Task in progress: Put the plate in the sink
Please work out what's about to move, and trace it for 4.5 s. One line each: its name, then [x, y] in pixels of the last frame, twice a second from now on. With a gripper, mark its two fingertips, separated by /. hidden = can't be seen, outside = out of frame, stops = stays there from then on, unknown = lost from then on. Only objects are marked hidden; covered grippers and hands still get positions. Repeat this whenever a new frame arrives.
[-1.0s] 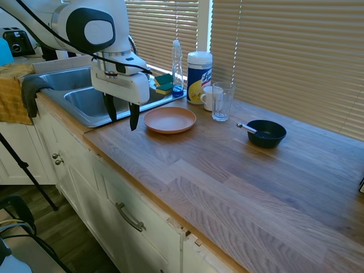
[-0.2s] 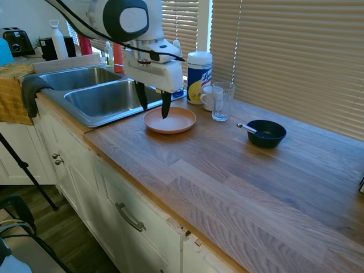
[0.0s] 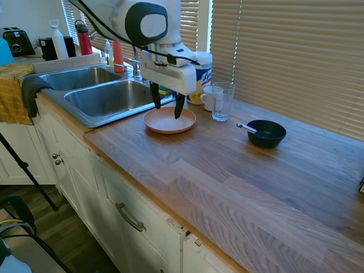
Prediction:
orange plate: [169, 120] [169, 120] [169, 120] [168, 119] [164, 118] [162, 118] [149, 98] hidden hidden hidden
gripper: [177, 115]/[159, 107] [195, 129]/[178, 117] [193, 131]/[176, 119] [187, 130]/[175, 120] [182, 129]/[177, 125] [180, 126]/[180, 126] [172, 101]/[172, 101] [141, 83]/[141, 83] [126, 96]/[126, 96] [129, 110]/[129, 110]

